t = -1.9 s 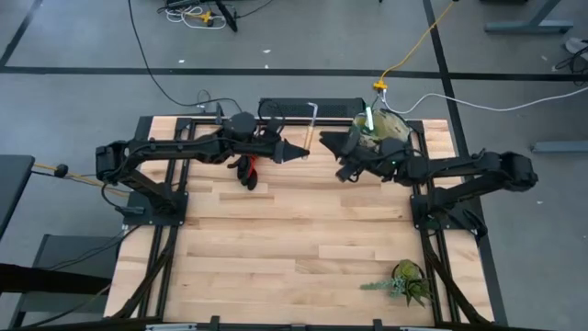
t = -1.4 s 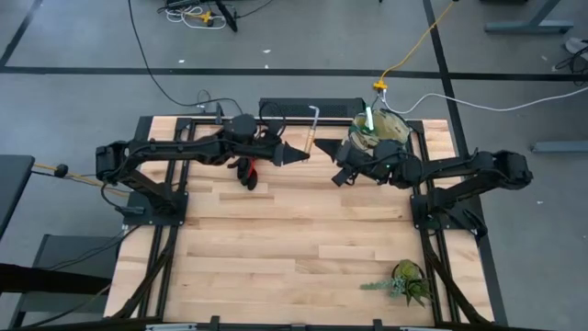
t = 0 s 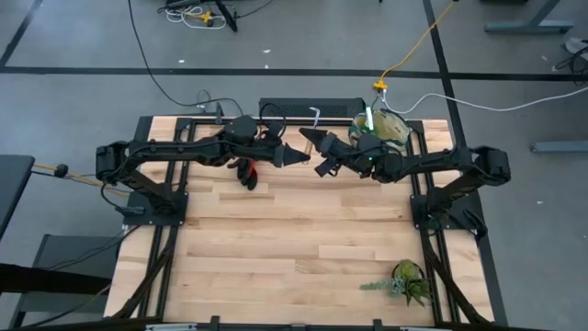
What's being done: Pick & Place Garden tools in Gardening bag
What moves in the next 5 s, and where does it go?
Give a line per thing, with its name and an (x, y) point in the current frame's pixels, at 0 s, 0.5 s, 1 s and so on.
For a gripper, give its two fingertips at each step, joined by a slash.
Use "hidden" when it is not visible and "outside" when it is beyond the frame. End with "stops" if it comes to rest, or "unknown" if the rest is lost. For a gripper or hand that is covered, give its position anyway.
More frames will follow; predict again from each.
wooden-handled hand rake: (311, 136) (311, 136) (311, 136) (311, 136) (311, 136) (311, 136) (312, 136) (313, 133) (317, 129) (324, 123) (334, 115)
robot's left gripper: (309, 157)/(310, 157) (309, 157)/(310, 158) (309, 156)/(310, 157) (310, 156)/(310, 157) (310, 157)/(310, 157) (310, 156)/(310, 157) (310, 155)/(311, 157) (309, 154)/(311, 155) (311, 151)/(311, 153) (309, 148)/(309, 150) (305, 142)/(307, 146)
robot's right gripper: (302, 133)/(300, 130) (305, 135)/(302, 131) (309, 133)/(307, 128) (307, 136)/(305, 133) (307, 135)/(306, 134) (307, 135)/(306, 134) (307, 135)/(306, 134) (307, 134)/(306, 133) (311, 128)/(311, 127) (316, 123)/(317, 121) (330, 113)/(332, 111)

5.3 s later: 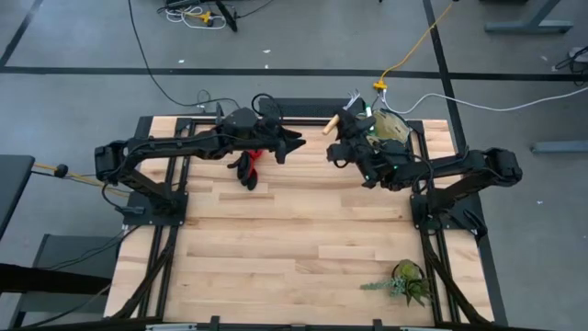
wooden-handled hand rake: (341, 112) (353, 105) (365, 97) (365, 96) (363, 96) (355, 99) (344, 109) (347, 114) (362, 116) (377, 118) (386, 119)
robot's right gripper: (335, 111)/(336, 108) (346, 99)/(349, 97) (358, 93)/(361, 90) (358, 91)/(362, 88) (356, 91)/(360, 88) (349, 94)/(353, 91) (337, 107)/(340, 103) (334, 114)/(337, 110) (356, 113)/(358, 110) (372, 113)/(375, 109) (387, 108)/(391, 105)

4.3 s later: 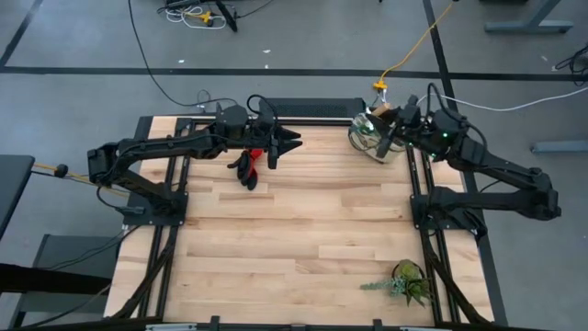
wooden-handled hand rake: (374, 118) (382, 119) (391, 120) (396, 122) (395, 124) hidden hidden hidden hidden hidden hidden
robot's left gripper: (300, 136)/(302, 143) (300, 136)/(302, 143) (300, 136)/(302, 143) (300, 136)/(302, 143) (300, 136)/(302, 143) (300, 136)/(302, 143) (300, 137)/(302, 143) (286, 131)/(288, 138) (284, 131)/(287, 138) (268, 129)/(276, 139) (263, 127)/(275, 140)
robot's right gripper: (365, 115)/(368, 111) (382, 109)/(385, 106) (391, 111)/(394, 108) (394, 114)/(398, 112) (396, 119)/(400, 117) (392, 120)/(398, 118) (386, 123)/(398, 118) (385, 123)/(397, 118) stops

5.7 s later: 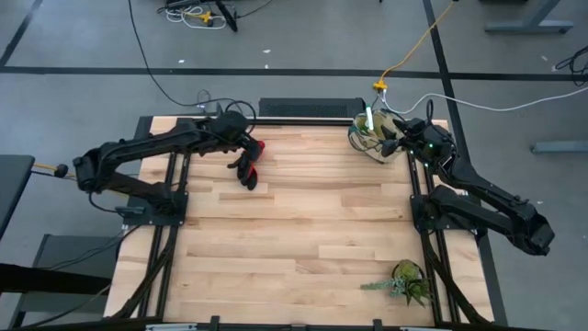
robot's left gripper: (245, 134)/(258, 143) (243, 144)/(257, 153) (235, 154)/(249, 161) (236, 162)/(250, 170) (239, 163)/(253, 171) (240, 163)/(254, 170) (242, 160)/(255, 168) (239, 161)/(254, 168) (237, 165)/(252, 170) (239, 169)/(253, 173) (242, 170)/(249, 172)

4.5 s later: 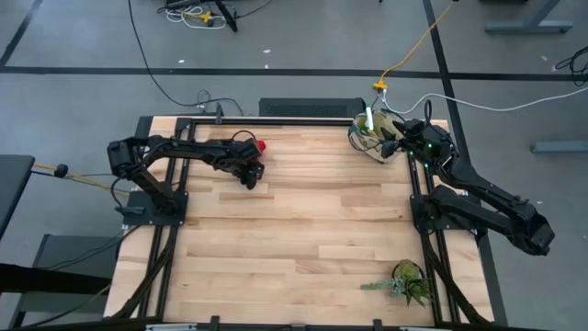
red and black gloves: (249, 165) (251, 163) (253, 162) (256, 162) (258, 161) (280, 150) (291, 148) (298, 145) (306, 138) (312, 131) (313, 129)
robot's left gripper: (239, 169)/(253, 173) (242, 170)/(249, 172) (244, 170)/(247, 171) (245, 170)/(247, 171) (252, 168)/(254, 169) (274, 157)/(275, 157) (285, 158)/(286, 159) (294, 155)/(294, 156) (303, 151)/(304, 151) (309, 143)/(309, 143) (310, 141)/(310, 141)
robot's right gripper: (381, 128)/(392, 122) (381, 128)/(392, 122) (381, 128)/(392, 122) (381, 128)/(392, 123) (381, 129)/(392, 123) (380, 129)/(391, 123) (375, 134)/(385, 127) (371, 133)/(380, 124) (368, 134)/(377, 121) (370, 131)/(379, 116) (361, 130)/(370, 113)

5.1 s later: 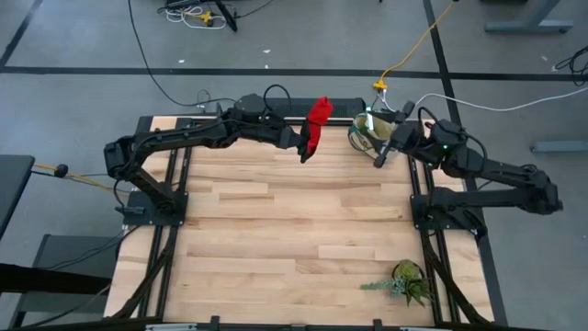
red and black gloves: (313, 129) (313, 130) (313, 130) (313, 131) (314, 135) (315, 142) (318, 149) stops
robot's left gripper: (310, 141)/(310, 141) (310, 142)/(310, 142) (310, 142)/(310, 142) (309, 143)/(310, 143) (309, 146)/(310, 146) (311, 153)/(312, 153) (313, 161)/(314, 161) stops
robot's right gripper: (358, 130)/(367, 113) (350, 137)/(358, 120) (340, 153)/(344, 138) (336, 156)/(337, 146) (331, 153)/(328, 148) (326, 151)/(322, 144) (324, 154)/(319, 148) (320, 154)/(315, 149) stops

